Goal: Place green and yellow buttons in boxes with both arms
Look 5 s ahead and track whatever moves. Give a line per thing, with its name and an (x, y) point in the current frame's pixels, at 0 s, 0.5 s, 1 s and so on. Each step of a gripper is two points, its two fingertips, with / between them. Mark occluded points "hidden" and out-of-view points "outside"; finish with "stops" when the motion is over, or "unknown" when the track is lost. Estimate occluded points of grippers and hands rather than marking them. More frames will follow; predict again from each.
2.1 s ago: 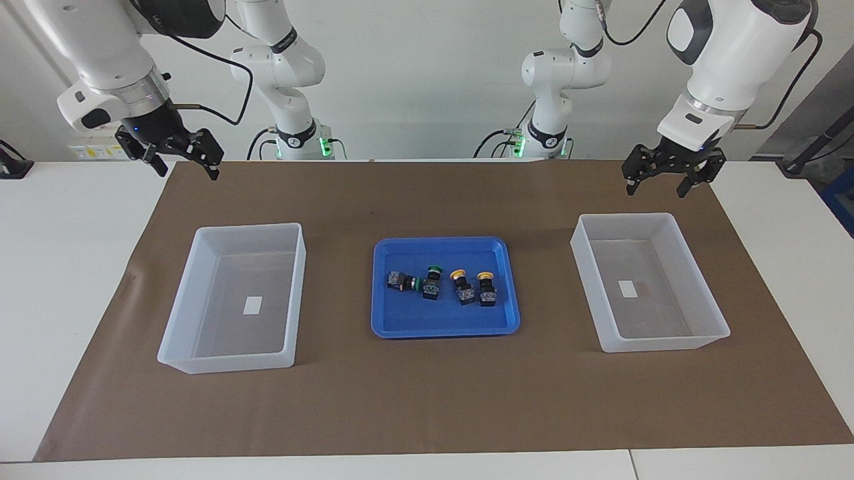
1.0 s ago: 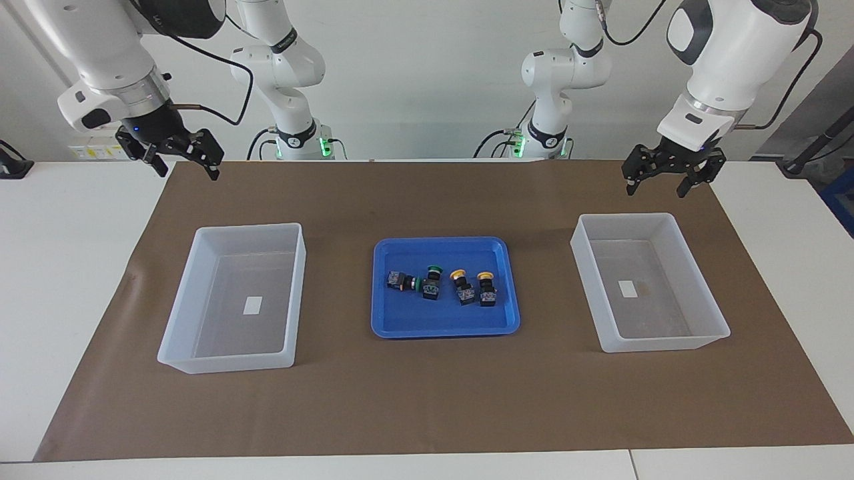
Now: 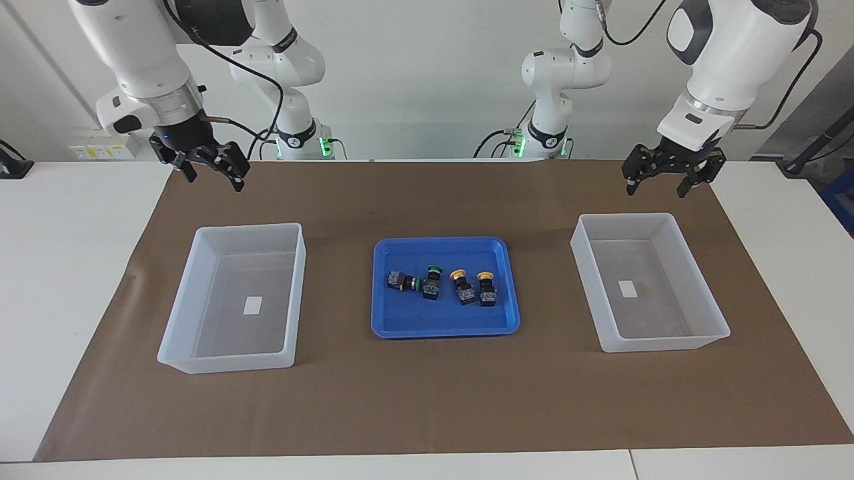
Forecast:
green button: (403, 281) (403, 281) (403, 281) (403, 281) (403, 281) (403, 281) (402, 281) (398, 276) (323, 254) (256, 265) (241, 274)
robot's right gripper: (192, 179)/(237, 187) (267, 209)/(304, 224) (348, 247)/(378, 268) (391, 262)/(413, 286) (399, 266)/(420, 289) (395, 270)/(415, 293) (393, 278)/(406, 293) (390, 275)/(401, 289) (305, 252)/(324, 263) (223, 270)/(247, 269) (227, 282)/(250, 281)

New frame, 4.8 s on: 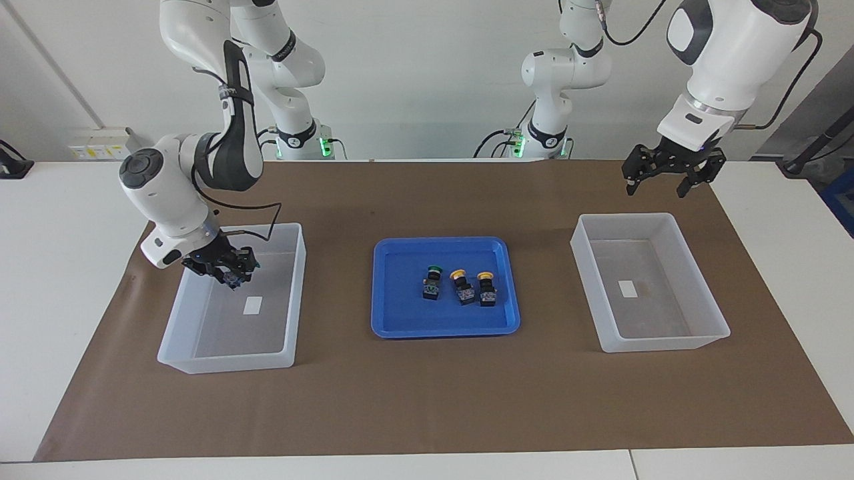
yellow button: (487, 288) (487, 288) (487, 288) (487, 288) (487, 288) (487, 288) (493, 287) (534, 279) (608, 280) (667, 292) (666, 302)
robot's left gripper: (633, 192)/(680, 193) (633, 192)/(680, 193) (612, 194)/(660, 198) (527, 236)/(569, 239) (495, 260)/(533, 265) (468, 284)/(502, 288) (478, 289)/(493, 291) (527, 277)/(543, 277) (602, 279)/(616, 276) (665, 288)/(681, 286) (667, 300)/(682, 299)
robot's right gripper: (225, 280)/(248, 278) (226, 285)/(250, 283) (215, 284)/(255, 281) (307, 263)/(346, 268) (347, 270)/(384, 274) (360, 273)/(397, 276) (360, 273)/(397, 276) (368, 274)/(406, 276) (408, 278)/(444, 277) (411, 287)/(448, 286) (417, 292)/(444, 291)

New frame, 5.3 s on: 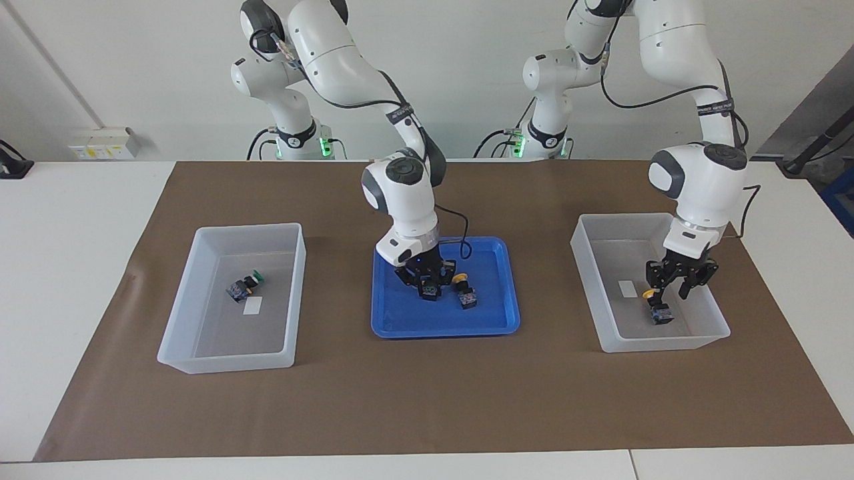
green button: (431, 283) (375, 285) (278, 288) (247, 296) (250, 301) stops
yellow button: (464, 291) (464, 291) (464, 291) (464, 291) (464, 291) (464, 291) (470, 289) (525, 272) (615, 274) (650, 298) (636, 312)
robot's left gripper: (661, 299)/(683, 297) (664, 295)/(701, 293) (632, 268)/(668, 266) (529, 262)/(563, 258) (470, 279)/(501, 273) (451, 294)/(481, 289) (456, 295)/(472, 293) (517, 272)/(534, 267) (612, 276)/(630, 272) (642, 304)/(660, 301) (627, 311)/(652, 309)
robot's right gripper: (422, 294)/(438, 294) (363, 293)/(381, 295) (270, 295)/(290, 296) (237, 304)/(255, 303) (231, 305)/(263, 303) (215, 285)/(257, 288) (191, 234)/(236, 237) (176, 183)/(223, 186) (161, 169)/(209, 173) stops

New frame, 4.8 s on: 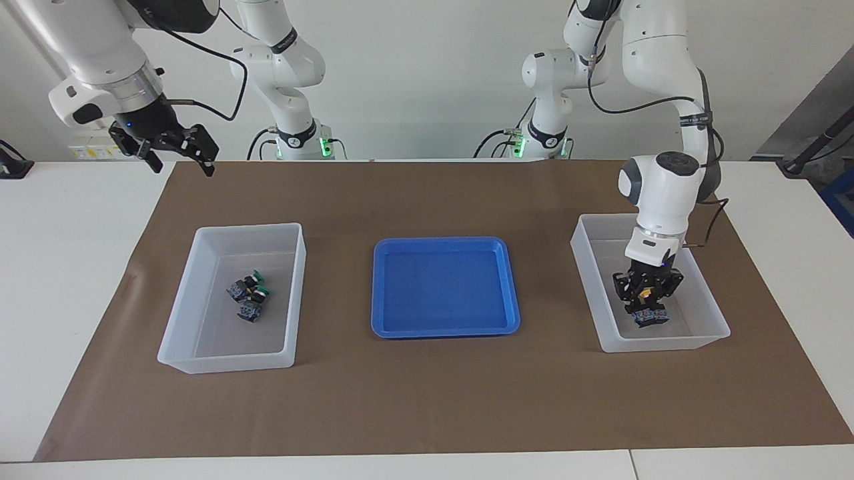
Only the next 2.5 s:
yellow button: (645, 308) (628, 315) stops
robot's left gripper: (632, 312)/(651, 310) (620, 308)/(659, 305) (628, 276)/(670, 273) (621, 225)/(668, 223) (631, 198)/(679, 196) (634, 192)/(682, 191)

